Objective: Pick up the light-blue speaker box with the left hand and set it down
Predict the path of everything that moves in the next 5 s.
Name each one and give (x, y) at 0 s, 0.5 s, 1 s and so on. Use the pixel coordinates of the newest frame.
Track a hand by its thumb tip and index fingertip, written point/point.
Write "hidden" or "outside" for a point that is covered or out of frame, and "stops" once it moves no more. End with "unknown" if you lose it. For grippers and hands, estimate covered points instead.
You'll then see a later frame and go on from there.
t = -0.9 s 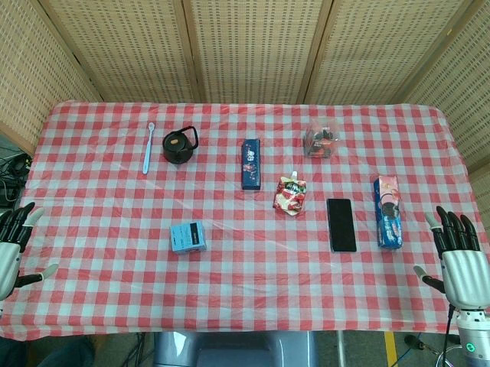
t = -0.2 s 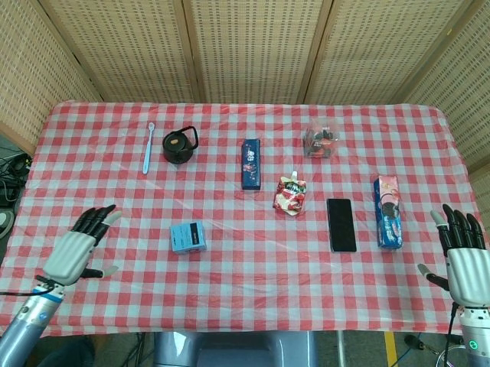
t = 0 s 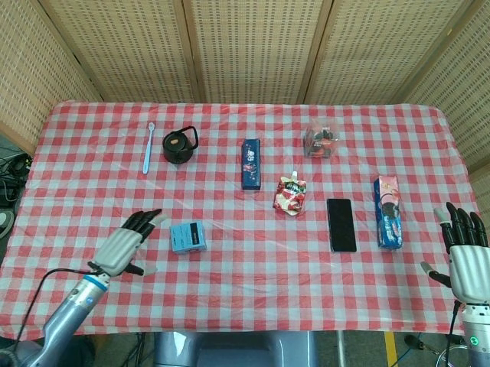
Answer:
light-blue speaker box: (188, 238) (188, 238) (186, 236) (177, 240) (164, 252) (155, 252) (154, 243) (153, 237) (153, 236) (151, 238) (144, 241)
left robot hand: (155, 269)/(166, 216) (176, 258)/(184, 218) (186, 250)/(193, 218) (175, 253)/(185, 221) (162, 260)/(174, 231) (155, 256)/(167, 225) (156, 239)/(168, 192) (145, 251)/(165, 201) (143, 253)/(161, 215) (142, 253)/(154, 219) (134, 254)/(150, 223)

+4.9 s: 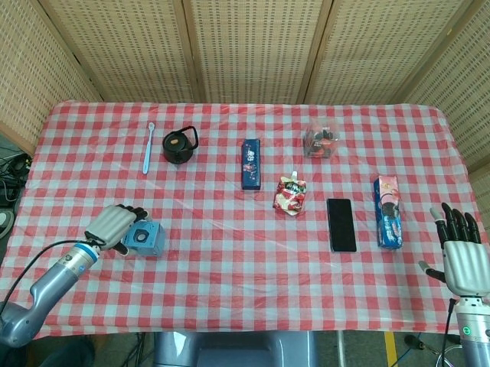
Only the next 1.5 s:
light-blue speaker box: (144, 238) (146, 255) (153, 243) (155, 232)
left robot hand: (134, 252)/(149, 219) (136, 265)/(152, 236) (138, 254)/(154, 211) (137, 234)/(150, 184)

